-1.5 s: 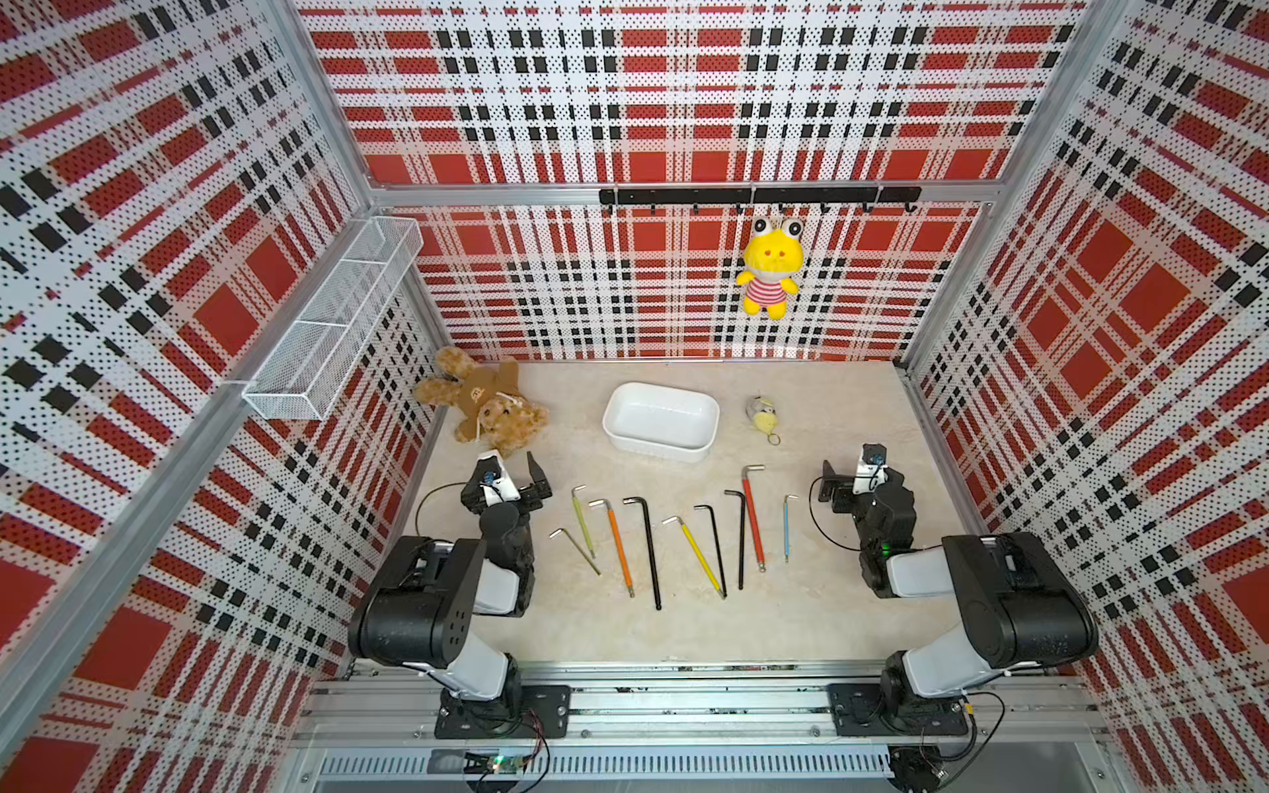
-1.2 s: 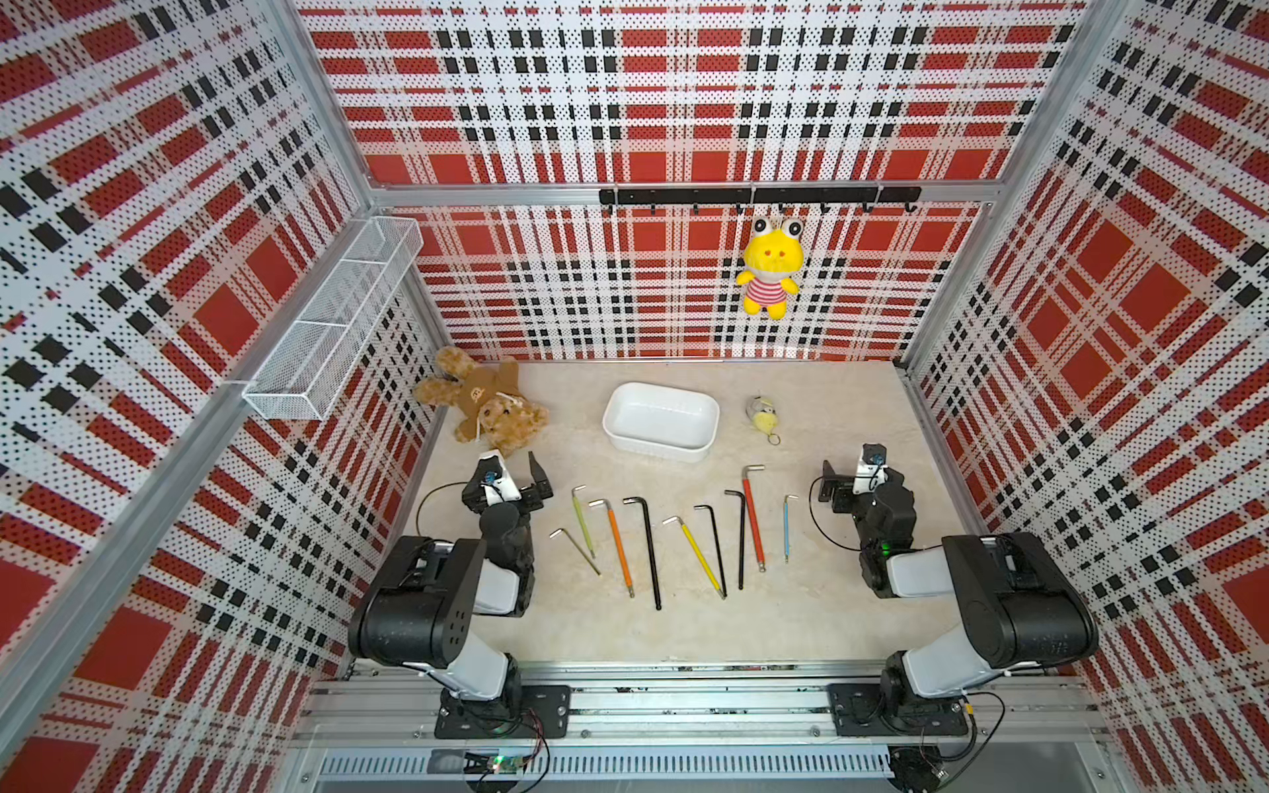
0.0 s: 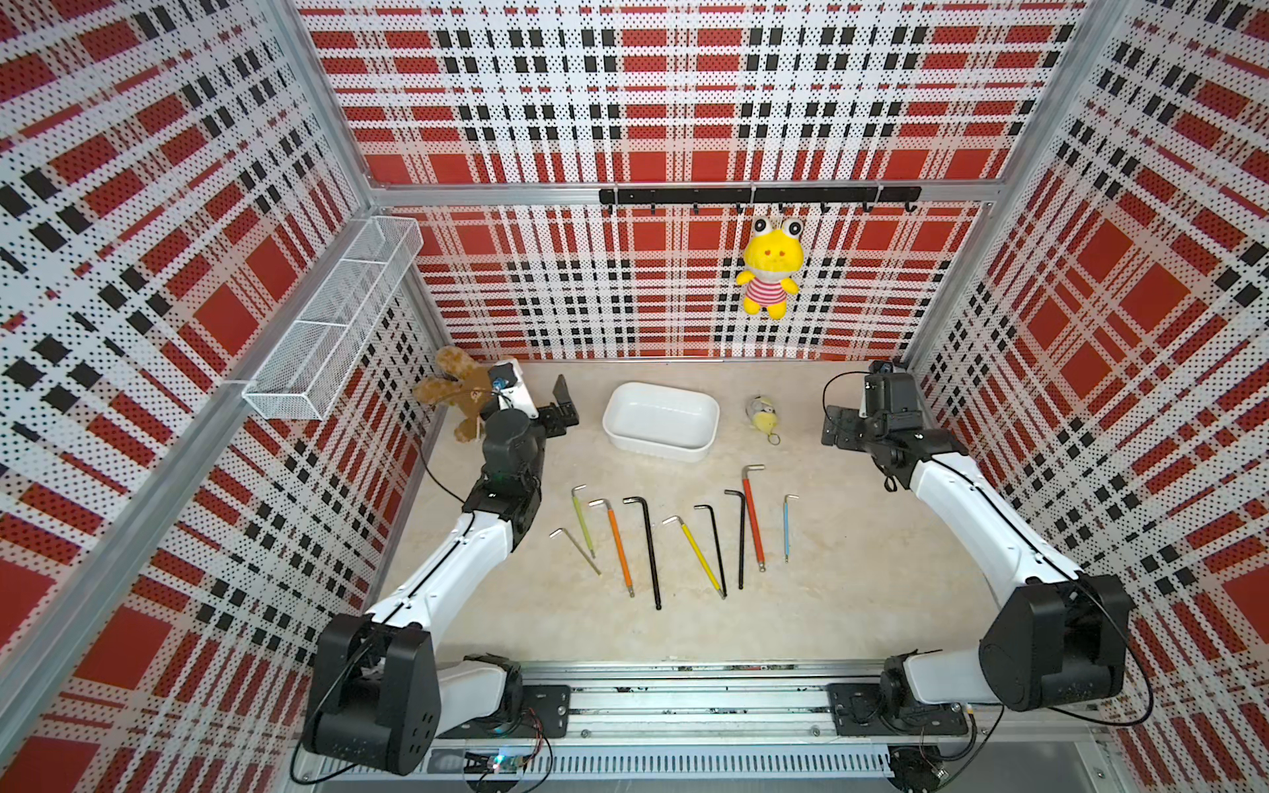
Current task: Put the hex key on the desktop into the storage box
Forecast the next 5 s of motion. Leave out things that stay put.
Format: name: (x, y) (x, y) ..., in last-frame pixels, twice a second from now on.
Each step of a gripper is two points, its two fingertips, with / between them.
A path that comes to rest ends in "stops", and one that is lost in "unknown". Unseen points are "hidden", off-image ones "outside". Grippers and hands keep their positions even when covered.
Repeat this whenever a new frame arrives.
blue hex key: (787, 527) (787, 527) (787, 527) (787, 527) (788, 525) (787, 507) (747, 391) (680, 398) (674, 417) (672, 426) (672, 428)
robot's left gripper: (512, 390)/(565, 380) (540, 399)/(592, 395) (538, 399)/(590, 394) (537, 399)/(589, 394) (535, 399)/(588, 394) (532, 399)/(586, 393) (530, 399)/(584, 393) (525, 397)/(579, 390) stops
robot's right gripper: (831, 421)/(885, 428) (784, 503)/(832, 508) (774, 519)/(806, 522) (780, 522)/(798, 525) (785, 523)/(789, 524) (788, 506)/(792, 506) (733, 389)/(737, 388) (669, 402)/(671, 399) (669, 418)/(671, 416) (663, 435)/(678, 418) (679, 395)/(702, 380)

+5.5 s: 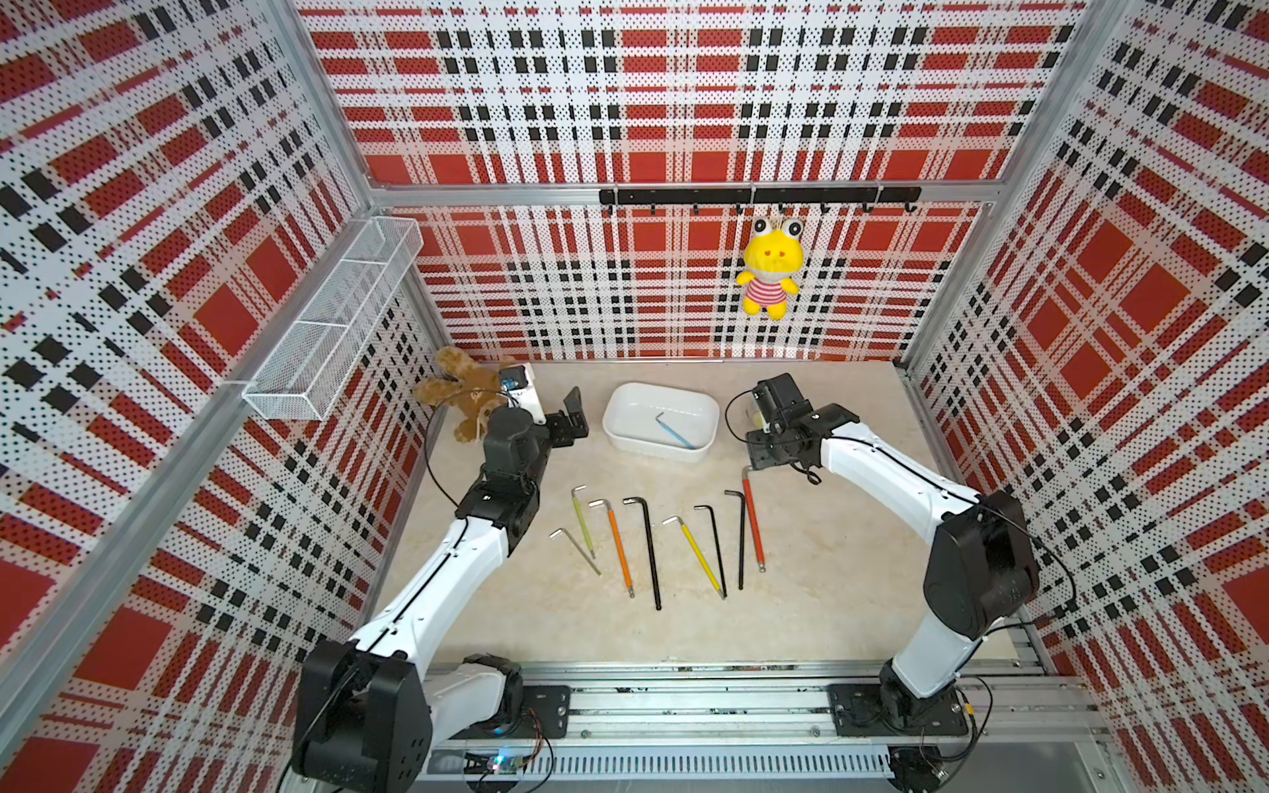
red hex key: (754, 515) (754, 515) (754, 515) (755, 515) (757, 506) (729, 437) (661, 388) (657, 404) (662, 423) (668, 437) (670, 442)
robot's right gripper: (753, 452)/(784, 446) (758, 514)/(785, 512) (743, 527)/(769, 524) (749, 527)/(759, 526) (754, 521)/(761, 520) (729, 443)/(735, 439) (665, 402)/(669, 397) (664, 413)/(667, 408) (668, 436)/(671, 431) (674, 452)/(677, 448) (678, 454)/(681, 450)

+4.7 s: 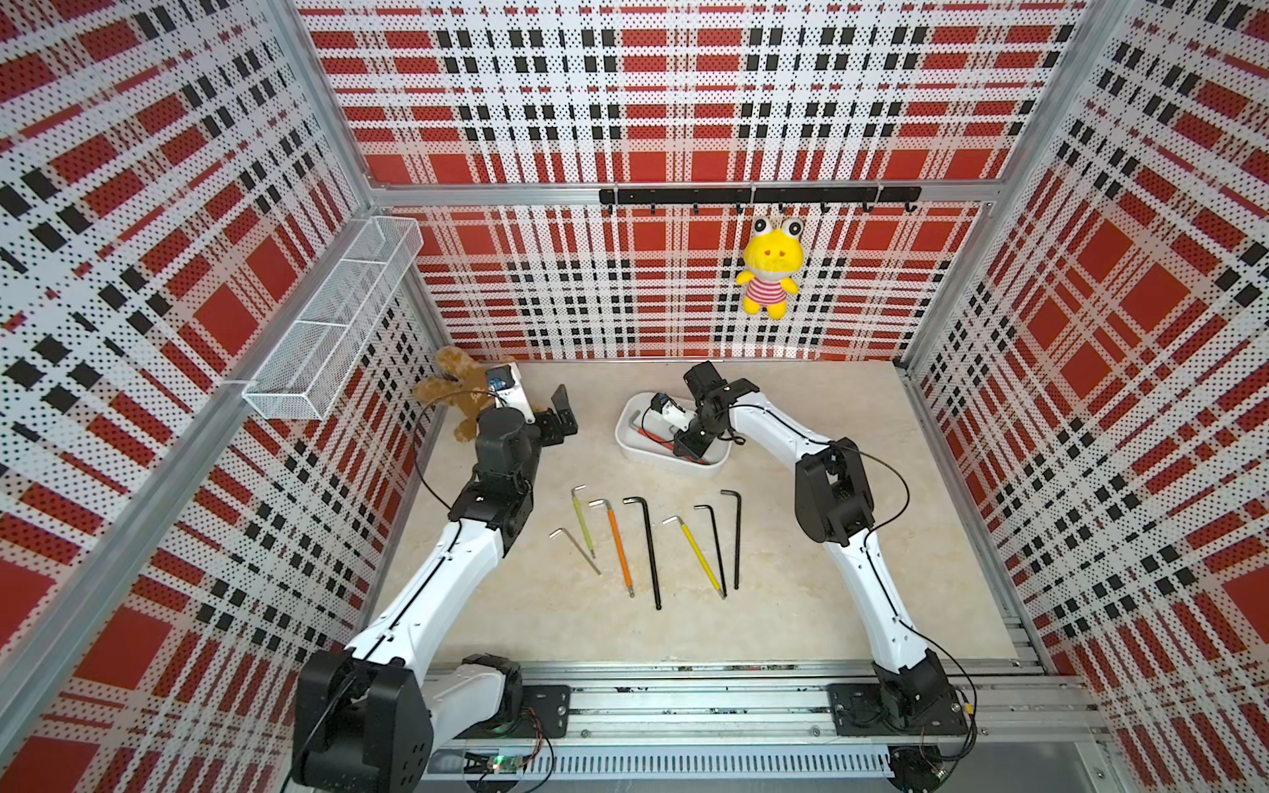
black hex key: (738, 537) (738, 537) (738, 537) (738, 537) (738, 537) (738, 537) (739, 537) (742, 538) (745, 532) (745, 505) (708, 433)
robot's right gripper: (675, 453)/(678, 449) (674, 453)/(683, 442) (678, 400)/(701, 384) (740, 451)/(772, 447) (734, 508)/(764, 507) (725, 522)/(749, 521) (729, 529)/(744, 528) (736, 529)/(740, 529) (740, 533)/(743, 532) (734, 495)/(738, 493) (681, 405)/(684, 402)

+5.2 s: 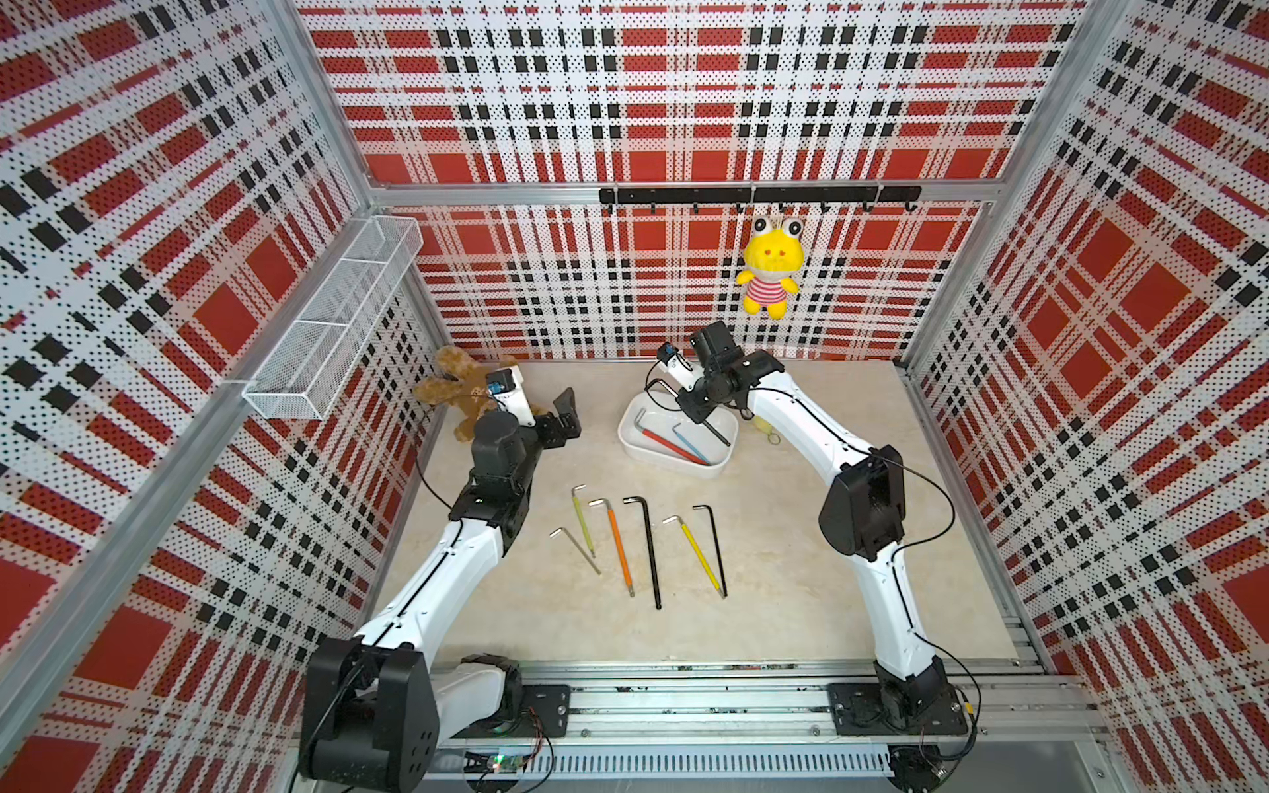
black hex key: (692, 410) (682, 422) (680, 434) stops
robot's right gripper: (681, 404)/(683, 402) (672, 415)/(674, 413) (674, 433)/(676, 430) (675, 437)/(677, 434) (669, 432)/(681, 424) (698, 393)/(721, 383) (724, 496)/(748, 491) (709, 537)/(731, 531) (703, 544)/(725, 539) (708, 544)/(717, 542) (711, 543)/(715, 542)

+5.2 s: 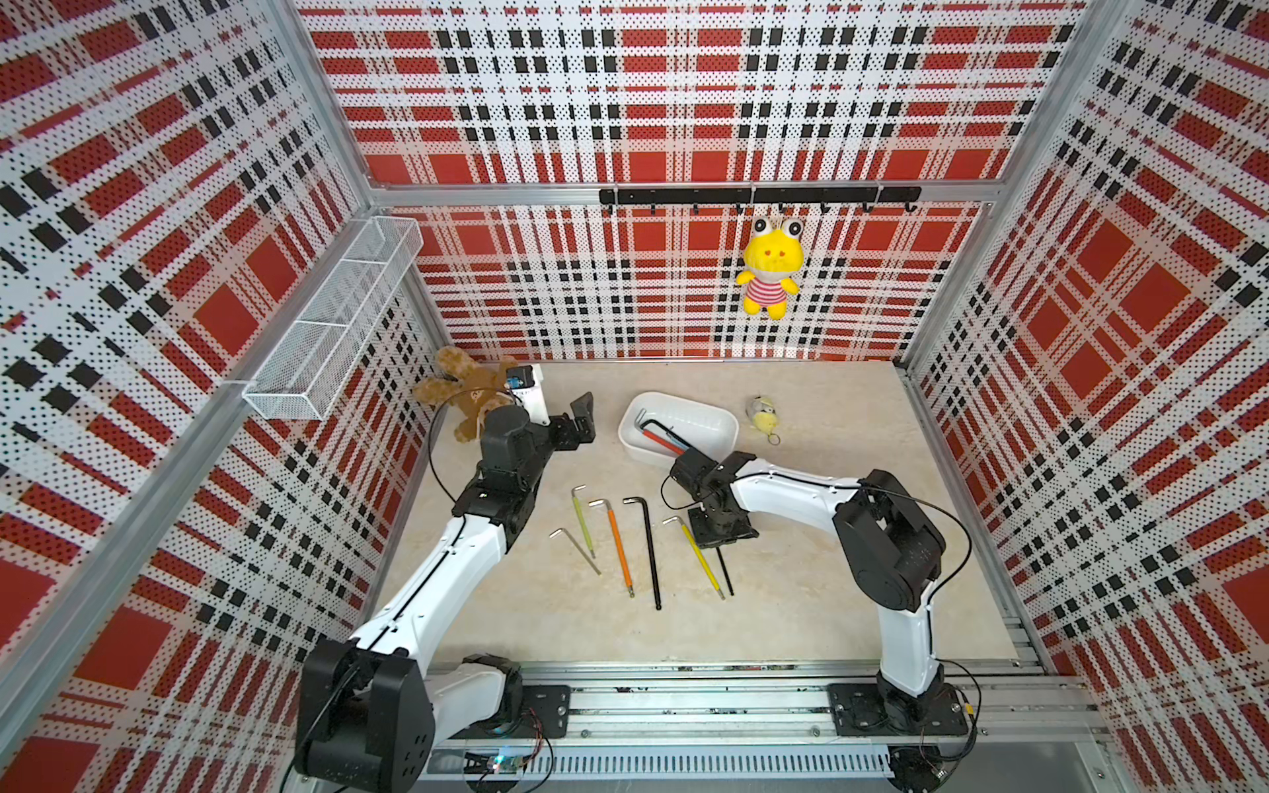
black hex key: (718, 547) (702, 517) (681, 455) (679, 414) (682, 429) stops
robot's right gripper: (713, 542)/(717, 541) (697, 520)/(701, 518) (675, 422)/(678, 420) (670, 422)/(672, 419) (675, 440)/(678, 438) (674, 443)/(681, 437) (671, 422)/(685, 411) (683, 463)/(701, 451) (688, 536)/(708, 524) (686, 554)/(707, 543) (691, 562)/(708, 555)

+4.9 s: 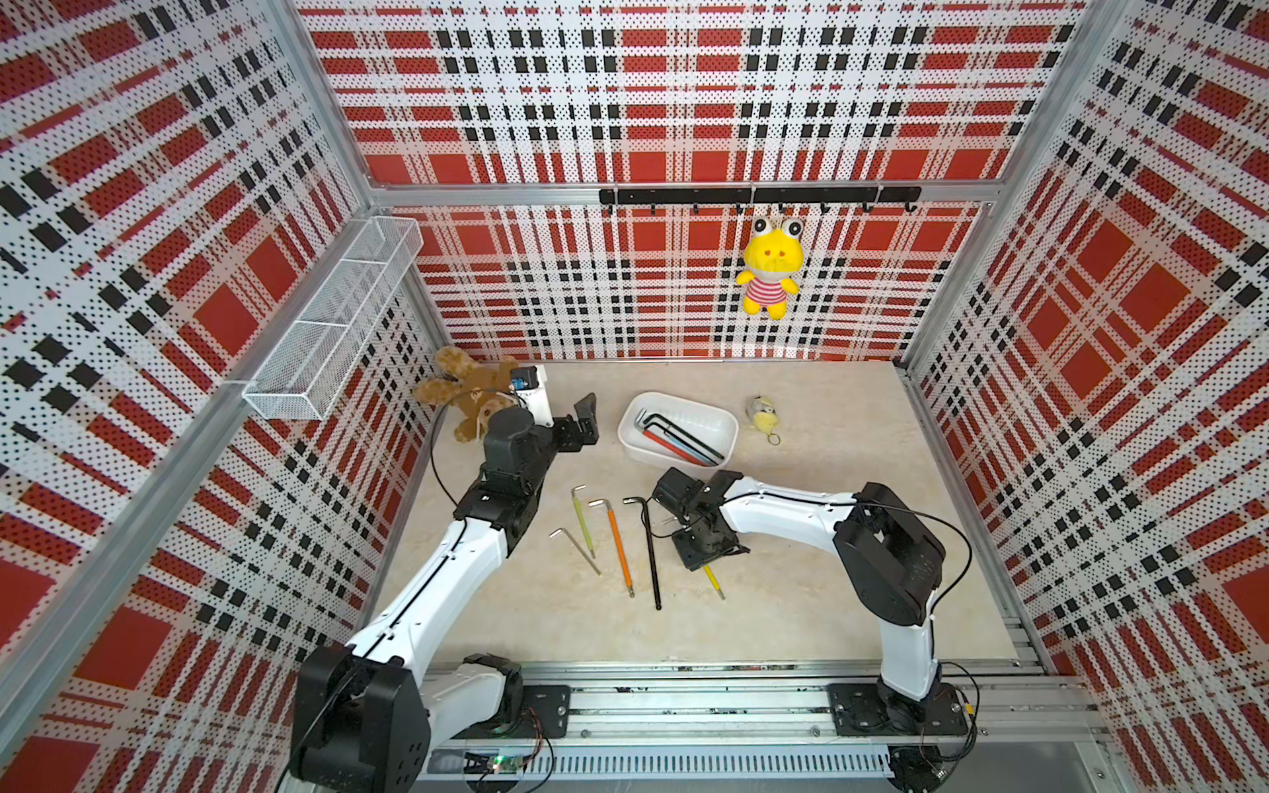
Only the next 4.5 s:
yellow hex key: (698, 555) (697, 554) (696, 553) (694, 510) (688, 414) (680, 420) (680, 430) stops
robot's right gripper: (690, 562)/(709, 553) (695, 564)/(701, 562) (696, 563)/(701, 561) (697, 519)/(701, 517) (694, 425)/(697, 422) (684, 425)/(687, 422) (686, 441)/(689, 438) (684, 440)/(687, 438) (681, 442)/(692, 434) (674, 416)/(695, 401)

